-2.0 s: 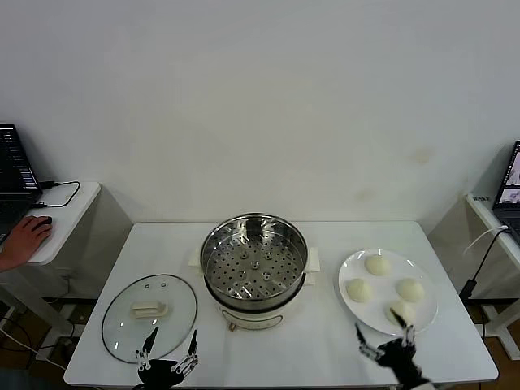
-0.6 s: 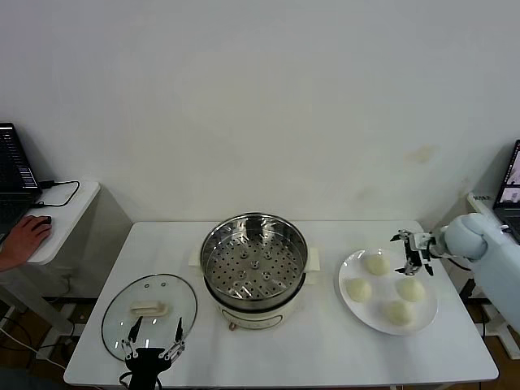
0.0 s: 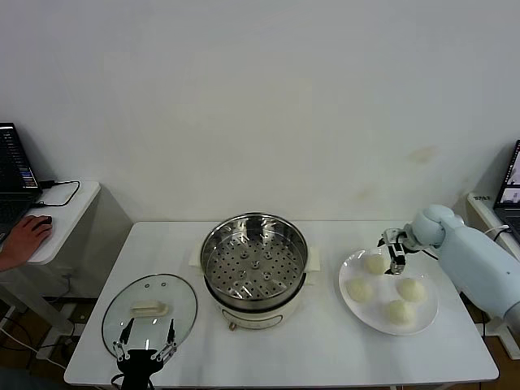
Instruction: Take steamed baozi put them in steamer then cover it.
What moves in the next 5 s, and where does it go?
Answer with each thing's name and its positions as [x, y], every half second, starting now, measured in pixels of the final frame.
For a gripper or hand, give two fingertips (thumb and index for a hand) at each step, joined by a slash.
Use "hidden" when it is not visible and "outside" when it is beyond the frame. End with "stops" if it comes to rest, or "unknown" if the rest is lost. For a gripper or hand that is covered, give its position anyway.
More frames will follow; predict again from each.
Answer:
white baozi: [377, 265] [376, 265] [376, 261] [373, 247] [342, 209] [288, 205] [263, 228] [257, 237] stops
robot's left gripper: [133, 321]/[172, 322] [132, 320]/[171, 321] [131, 321]/[170, 321] [133, 318]/[172, 319] [138, 315]/[176, 315] [131, 315]/[168, 313] [128, 314]/[166, 312] [126, 315]/[163, 313] [126, 315]/[163, 312] [123, 312]/[161, 310] [124, 311]/[162, 310]
robot's right gripper: [382, 250]/[387, 275] [380, 255]/[386, 279] [380, 258]/[384, 275] [384, 243]/[388, 259] [348, 200]/[352, 218] [276, 200]/[285, 217] [255, 227]/[269, 240] [252, 234]/[268, 243] [246, 231]/[272, 243] [282, 214]/[304, 238] [356, 235]/[370, 265]

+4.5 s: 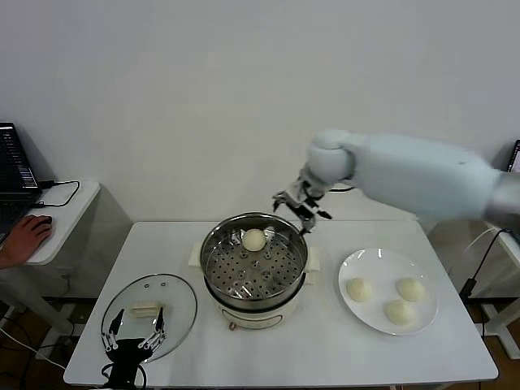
white baozi: [358, 289] [358, 289] [358, 289] [358, 289] [358, 289] [361, 285] [364, 279] [328, 268] [281, 255] [235, 243] [224, 258]
human hand: [24, 219]/[46, 217] [24, 219]/[46, 217] [24, 219]/[46, 217] [24, 219]/[46, 217] [24, 219]/[46, 217] [16, 221]/[34, 218] [3, 224]/[14, 220] [0, 223]/[9, 218] [0, 221]/[8, 214] [0, 219]/[6, 211] [19, 218]/[41, 215]
robot's left gripper: [123, 312]/[161, 310] [124, 311]/[162, 310] [123, 313]/[161, 312] [118, 313]/[156, 312] [118, 313]/[156, 312] [118, 313]/[157, 312] [119, 310]/[158, 309] [122, 305]/[160, 305] [117, 304]/[156, 304] [114, 304]/[153, 303] [113, 304]/[152, 303]
robot's right gripper: [282, 214]/[304, 238] [356, 235]/[370, 265] [379, 263]/[389, 293] [371, 274]/[379, 302] [361, 276]/[368, 303] [359, 282]/[364, 303] [364, 277]/[368, 295] [353, 229]/[356, 249] [282, 211]/[284, 232] [239, 237]/[240, 257] [228, 248]/[229, 270]

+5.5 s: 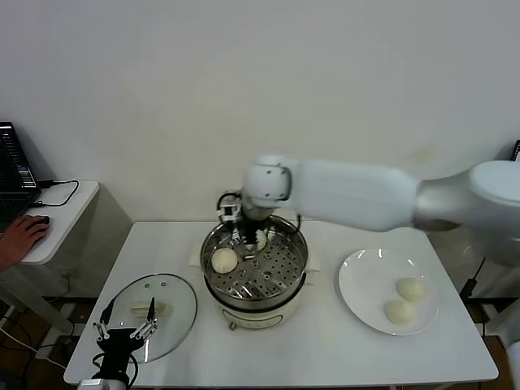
white baozi: [400, 312] [400, 312] [400, 312] [400, 312] [400, 312] [400, 311] [398, 291] [395, 267] [330, 214] [270, 242] [253, 266]
robot's left gripper: [114, 301]/[153, 300] [122, 303]/[160, 303] [125, 309]/[163, 309] [122, 312]/[160, 312] [121, 312]/[160, 312] [120, 313]/[159, 312] [120, 312]/[159, 311] [122, 307]/[161, 307] [117, 307]/[156, 307] [107, 307]/[147, 305] [104, 307]/[145, 304]
robot's right gripper: [245, 232]/[248, 262] [328, 236]/[336, 268] [383, 271]/[394, 304] [405, 293]/[415, 325] [406, 298]/[414, 327] [401, 301]/[407, 326] [402, 301]/[406, 319] [398, 261]/[401, 278] [331, 207]/[337, 225] [266, 236]/[278, 251] [248, 262]/[265, 271]

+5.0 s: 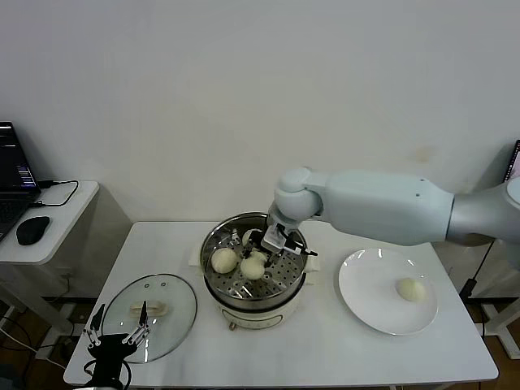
white baozi: [253, 266] [249, 283] stops
white baozi: [410, 289] [410, 289] [410, 289] [410, 289] [410, 289] [410, 289] [410, 289] [410, 289] [410, 277] [393, 259] [349, 255]
robot's left gripper: [104, 307]/[145, 304] [104, 308]/[144, 305] [103, 305]/[143, 303] [110, 302]/[150, 301] [115, 304]/[154, 304] [111, 308]/[150, 307] [109, 310]/[149, 309] [109, 310]/[149, 309] [110, 309]/[150, 308] [118, 304]/[157, 304] [114, 305]/[154, 304]
robot's right gripper: [248, 262]/[265, 271] [242, 279]/[261, 286] [249, 253]/[278, 269] [326, 229]/[346, 256] [399, 257]/[411, 287] [426, 275]/[434, 305] [420, 277]/[425, 306] [413, 280]/[417, 304] [414, 275]/[417, 295] [400, 236]/[403, 257] [331, 210]/[332, 233]

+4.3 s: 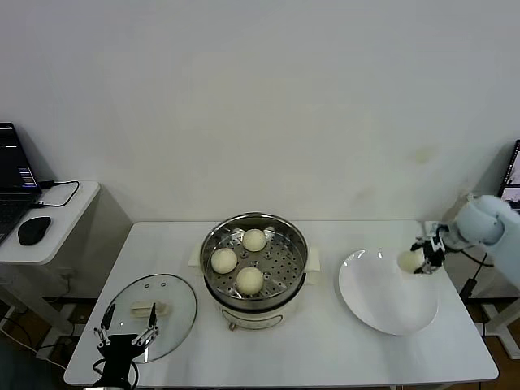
white baozi: [410, 261] [367, 257] [323, 253] [279, 249] [279, 255] stops
robot's left gripper: [115, 306]/[154, 306] [117, 304]/[156, 303] [111, 307]/[150, 305] [108, 306]/[148, 304] [106, 305]/[146, 303] [102, 304]/[143, 302] [107, 307]/[147, 305] [109, 313]/[149, 310] [93, 305]/[132, 312] [111, 315]/[130, 333] [129, 304]/[139, 323]
robot's right gripper: [413, 254]/[416, 275] [361, 214]/[363, 236] [299, 216]/[299, 239] [285, 241]/[286, 262] [283, 248]/[284, 269] [288, 232]/[289, 262] [308, 209]/[299, 240] [337, 192]/[311, 214] [418, 261]/[382, 267] [469, 289]/[428, 286] [484, 304]/[440, 298]

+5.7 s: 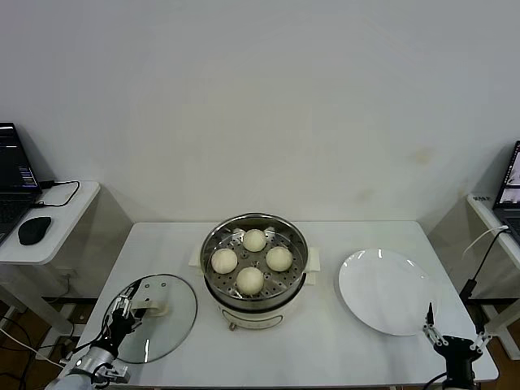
glass lid with white handle: [149, 319] [149, 319] [143, 315] [130, 295] [132, 264] [178, 250] [226, 249] [250, 253] [253, 255] stops
human hand: outside outside [30, 204]/[45, 210] [31, 214]/[47, 216] [28, 217]/[47, 216] [25, 217]/[44, 217] [22, 218]/[41, 216] stops
robot's left gripper: [141, 283]/[149, 302] [143, 279]/[150, 294] [144, 284]/[146, 288] [130, 271]/[131, 273] [112, 225]/[114, 227] [165, 212]/[166, 215] [223, 209]/[224, 211] [251, 215]/[251, 217] [253, 218]/[253, 220] stops
robot's right gripper: [480, 314]/[437, 307] [474, 316]/[432, 309] [472, 314]/[430, 308] [464, 308]/[422, 304] [455, 305]/[414, 302] [442, 308]/[403, 306] [433, 312]/[394, 310] [426, 313]/[388, 312] [421, 314]/[384, 314] [417, 313]/[380, 313] [416, 314]/[380, 314]

